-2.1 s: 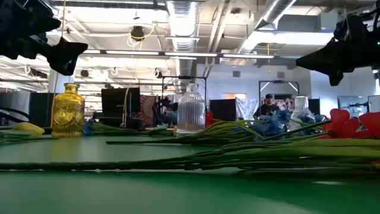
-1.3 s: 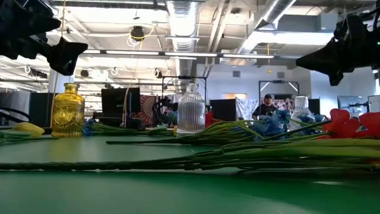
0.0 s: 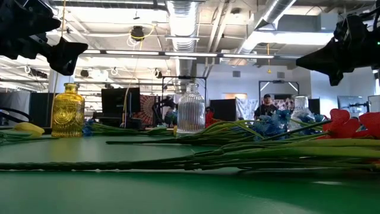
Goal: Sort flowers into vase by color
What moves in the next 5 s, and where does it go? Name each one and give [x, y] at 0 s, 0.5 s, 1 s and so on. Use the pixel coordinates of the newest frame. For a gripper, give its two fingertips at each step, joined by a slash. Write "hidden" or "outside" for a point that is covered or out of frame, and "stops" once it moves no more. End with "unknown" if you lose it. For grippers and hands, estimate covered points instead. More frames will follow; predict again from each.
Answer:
robot's left gripper: [85, 48]/[60, 28] [88, 48]/[65, 29] [89, 49]/[67, 29] [90, 53]/[72, 29] [99, 37]/[89, 17] [121, 22]/[113, 9] [138, 30]/[133, 21] [139, 29]/[132, 19] [138, 28]/[128, 18] [135, 32]/[124, 22] [132, 36]/[119, 26]
robot's right gripper: [297, 65]/[297, 67] [297, 65]/[297, 67] [297, 65]/[297, 67] [296, 57]/[296, 59] [297, 46]/[297, 49] [287, 35]/[288, 42] [293, 46]/[294, 54] [339, 84]/[348, 88] [367, 105]/outside [367, 128]/outside [366, 154]/outside

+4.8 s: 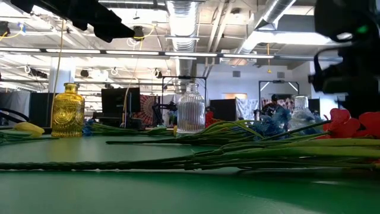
blue flower bunch: [306, 124] [309, 124] [311, 123] [304, 124] [287, 85] [264, 20] [239, 4] [189, 15] [203, 13] [202, 17] [201, 21]
robot's right gripper: [365, 152]/outside [363, 134]/outside [371, 153]/outside [378, 152]/outside [342, 113]/[343, 113] [276, 30]/[277, 30] outside [183, 15]/[183, 15] [200, 27]/[200, 28] [197, 35]/[197, 35] [194, 46]/[194, 47]

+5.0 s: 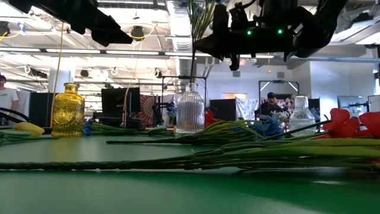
blue flower bunch: [201, 21] [202, 28] [203, 34] [205, 40] stops
blue flower bunch: [229, 132] [229, 132] [229, 132] [229, 132] [229, 132] [229, 132] [229, 132] [229, 132] [226, 108] [224, 85] hidden
robot's left gripper: [131, 40]/[119, 30] [131, 40]/[120, 30] [131, 40]/[120, 29] [130, 41]/[119, 29] [131, 47]/[115, 28] [161, 101]/[152, 99] [175, 128]/[175, 129] [167, 143]/[165, 146] [165, 139]/[165, 140] [163, 92]/[163, 92] [136, 63]/[136, 63]
robot's right gripper: [194, 46]/[194, 47] [192, 49]/[192, 50] [193, 59]/[197, 64] [214, 55]/[220, 67] [247, 46]/[251, 63] [246, 70]/[253, 83] [244, 67]/[250, 79] [247, 65]/[252, 78] [245, 65]/[251, 78] stops

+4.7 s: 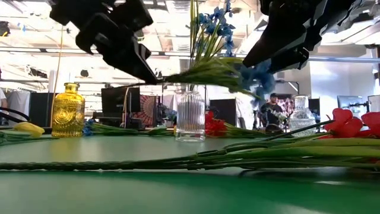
robot's left gripper: [154, 81]/[154, 81] [121, 30]/[121, 30] outside outside outside outside [182, 1]/[182, 1] outside outside outside outside
robot's right gripper: [244, 65]/[250, 77] [243, 64]/[249, 77] [242, 63]/[248, 76] [241, 61]/[247, 74] [237, 62]/[243, 75] [236, 63]/[243, 75] [236, 63]/[243, 75] [228, 34]/[234, 55] outside outside outside

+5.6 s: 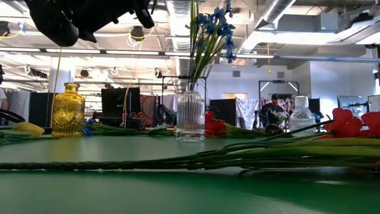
blue flower bunch: [154, 5] [160, 9] [163, 11] [163, 11] [168, 13] [173, 16] [176, 18] stops
robot's left gripper: outside outside outside outside [162, 1]/outside [159, 12]/[157, 3] [172, 18]/[171, 10] [175, 4]/outside [177, 4]/outside outside [176, 0]/outside

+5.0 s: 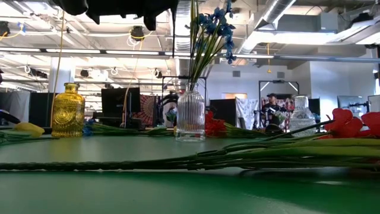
blue flower bunch: [207, 41] [207, 41] [207, 41] [207, 41] [207, 42] [210, 43] [217, 42] [220, 40] [215, 39] [205, 36] [198, 32]
blue flower bunch: [174, 19] [163, 15] [172, 13] [173, 15] [175, 16] [180, 18] [185, 18] [189, 18] [189, 21] [186, 25] [183, 29]
clear ribbed glass vase: [191, 114] [191, 114] [191, 114] [191, 114] [191, 114] [195, 114] [203, 114] [206, 114] [199, 113] [190, 113] [186, 112]
robot's left gripper: [176, 0]/outside [163, 7]/[163, 6] [173, 9]/[173, 8] [176, 16]/[176, 15] [177, 20]/[177, 19] [186, 27]/[186, 26] [188, 28]/[187, 28] [195, 28]/[195, 27] [191, 28]/[191, 27] [191, 31]/[191, 31] [185, 44]/[185, 43]
robot's right gripper: outside outside outside/[261, 10] [265, 0]/[268, 14] stops

